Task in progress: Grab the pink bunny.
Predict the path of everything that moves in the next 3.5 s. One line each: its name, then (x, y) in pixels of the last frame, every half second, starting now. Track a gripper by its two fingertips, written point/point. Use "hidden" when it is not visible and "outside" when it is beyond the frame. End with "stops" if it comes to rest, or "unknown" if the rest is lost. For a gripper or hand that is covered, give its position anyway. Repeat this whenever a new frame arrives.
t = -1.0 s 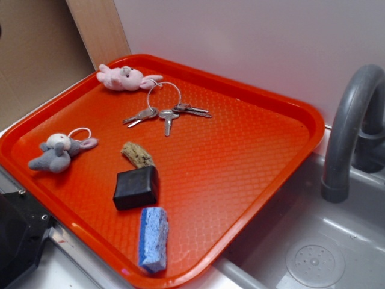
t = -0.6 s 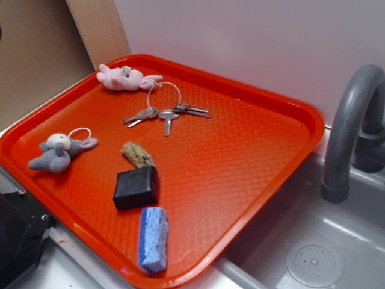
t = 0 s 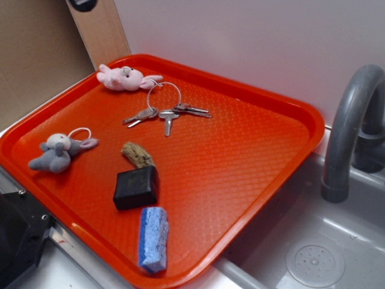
pink plush bunny: (126, 79) (126, 79) (126, 79) (126, 79) (127, 81) (127, 79) (110, 51) (93, 24)
robot's right gripper: outside outside/(96, 8) (140, 34)/(128, 67) (137, 64)/(124, 93) (123, 68)/(115, 88) (123, 65)/(120, 76) (104, 35)/(106, 44) outside/(86, 0)

